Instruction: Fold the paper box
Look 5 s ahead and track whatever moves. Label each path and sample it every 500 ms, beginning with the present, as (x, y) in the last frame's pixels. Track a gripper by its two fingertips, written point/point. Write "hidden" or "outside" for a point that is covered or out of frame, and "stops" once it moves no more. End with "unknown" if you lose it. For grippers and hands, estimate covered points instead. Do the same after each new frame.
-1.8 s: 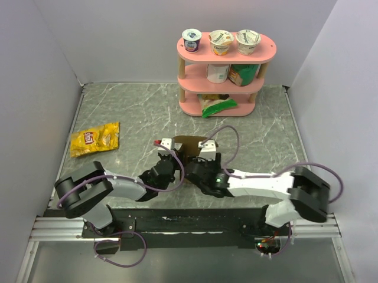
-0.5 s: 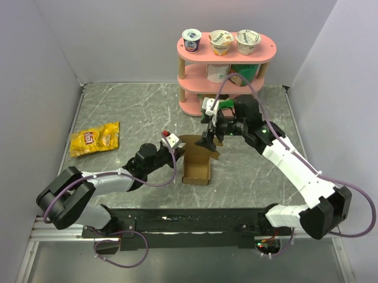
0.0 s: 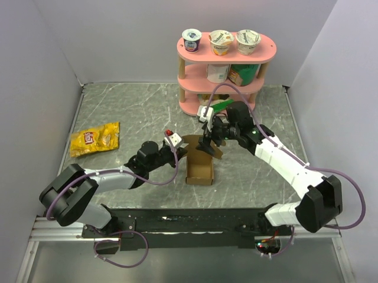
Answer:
brown cardboard box: (200, 160) (203, 157) (200, 161) (199, 162) (200, 163) (198, 161) (204, 156) (205, 153) (205, 147) (205, 148) (204, 151)
robot's left gripper: (187, 151)/(187, 151) (188, 151)/(188, 151) (191, 148)/(193, 150) (190, 149)/(200, 155) (195, 151)/(202, 156) (184, 144)/(200, 155) (201, 156)/(217, 169) (209, 153)/(224, 162) (211, 154)/(216, 157) (206, 150)/(210, 152) (189, 147)/(206, 156)
robot's right gripper: (196, 147)/(202, 129) (197, 138)/(198, 134) (199, 140)/(199, 140) (203, 136)/(203, 136) (204, 136)/(204, 136) (203, 136)/(203, 136) (204, 133)/(204, 133) (206, 132)/(206, 132) (203, 132)/(203, 132) (201, 134)/(201, 134) (204, 134)/(204, 134)

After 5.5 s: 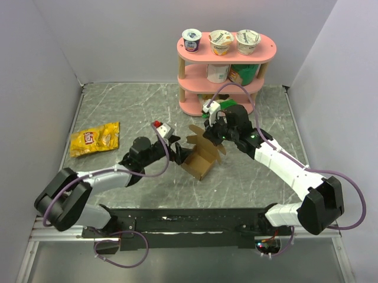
brown cardboard box: (202, 154) (202, 154) (203, 153) (203, 153) (199, 140) (201, 135) (207, 139) (208, 139) (205, 140) (199, 142) (200, 144)
robot's left gripper: (180, 138)/(192, 149) (187, 136)/(194, 145) (195, 143)/(196, 144) (195, 140)/(195, 140) (185, 142)/(185, 142) (186, 143)/(186, 143) (191, 142)/(191, 142) (190, 140)/(190, 140) (189, 138)/(189, 138) (188, 137)/(188, 137) (190, 140)/(190, 140)
robot's right gripper: (204, 135)/(204, 135) (203, 136)/(203, 136) (205, 133)/(205, 133) (200, 136)/(206, 130) (212, 144)/(225, 134) (212, 135)/(224, 125) (209, 127)/(215, 119) (215, 128)/(217, 125) (215, 130)/(215, 130) (211, 132)/(211, 132) (214, 135)/(214, 135)

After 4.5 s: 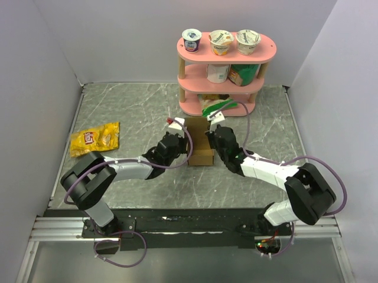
brown cardboard box: (199, 142) (200, 144) (198, 147) (196, 153) (197, 159) (202, 162) (202, 162) (203, 162) (203, 162) (199, 160) (188, 154)
robot's left gripper: (188, 138)/(188, 138) (191, 140)/(191, 140) (192, 142)/(192, 142) (191, 149)/(191, 149) (192, 157)/(192, 157) (192, 159)/(192, 159) (192, 159)/(192, 159) (192, 159)/(192, 159) (192, 159)/(192, 159) (189, 159)/(194, 161) (179, 160)/(198, 166)
robot's right gripper: (211, 132)/(211, 132) (214, 135)/(214, 135) (214, 139)/(214, 139) (213, 148)/(213, 148) (206, 165)/(221, 166) (203, 176)/(224, 175) (201, 196)/(222, 187) (223, 163)/(241, 159) (198, 145)/(212, 139) (195, 159)/(208, 155) (195, 157)/(208, 153)

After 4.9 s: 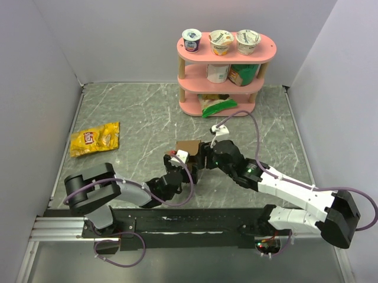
robot's left gripper: (180, 160)/(198, 166) (177, 161)/(195, 167) (175, 165)/(192, 172) (171, 171)/(186, 180) (167, 142)/(184, 147) (176, 157)/(192, 161) (178, 157)/(194, 160) (169, 148)/(186, 149) (161, 159)/(178, 157) (162, 152)/(172, 150) (167, 146)/(175, 145)
robot's right gripper: (195, 156)/(209, 153) (197, 155)/(206, 152) (199, 158)/(205, 155) (201, 154)/(203, 153) (201, 155)/(203, 154) (200, 159)/(202, 157) (196, 167)/(212, 157) (198, 166)/(212, 158) (191, 155)/(203, 148) (191, 138)/(197, 135) (194, 137)/(194, 137)

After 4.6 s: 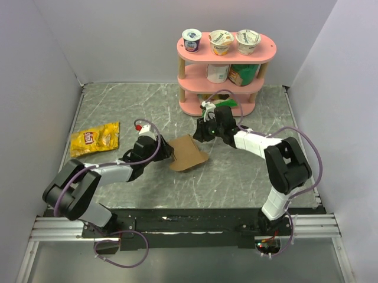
brown cardboard box: (187, 153) (188, 152) (189, 150) (190, 149) (189, 149) (188, 149) (188, 150) (190, 151) (188, 163) stops
robot's left gripper: (164, 150)/(172, 148) (168, 146)/(175, 144) (170, 144)/(177, 143) (171, 142)/(178, 141) (165, 140)/(181, 140) (145, 126)/(161, 123) (140, 125)/(156, 122) (140, 126)/(156, 123) (142, 129)/(156, 127) (147, 147)/(160, 148) (152, 147)/(165, 153)
robot's right gripper: (193, 137)/(197, 135) (194, 137)/(194, 137) (194, 135)/(194, 135) (194, 134)/(194, 134) (189, 141)/(204, 133) (191, 172)/(200, 154) (191, 166)/(196, 149) (192, 156)/(193, 153) (190, 157)/(190, 154) (197, 161)/(202, 148) (199, 153)/(209, 142)

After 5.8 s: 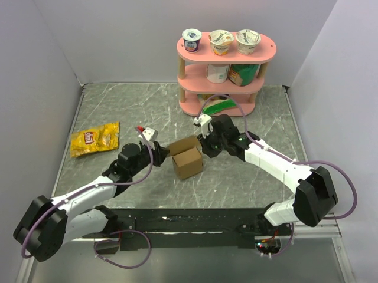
robot's left gripper: (166, 149)/(169, 150) (171, 149)/(171, 149) (177, 154)/(177, 154) (177, 155)/(177, 155) (177, 155)/(177, 155) (175, 148)/(175, 148) (172, 144)/(172, 144) (174, 141)/(174, 141) (175, 141)/(176, 141) (168, 142)/(186, 150) (178, 121)/(192, 129)
robot's right gripper: (203, 152)/(205, 149) (200, 151)/(209, 143) (199, 148)/(206, 137) (202, 143)/(209, 132) (202, 142)/(204, 139) (202, 142)/(202, 142) (201, 141)/(201, 141) (202, 142)/(202, 142) (202, 142)/(203, 142) (197, 145)/(214, 135) (206, 169)/(213, 164)

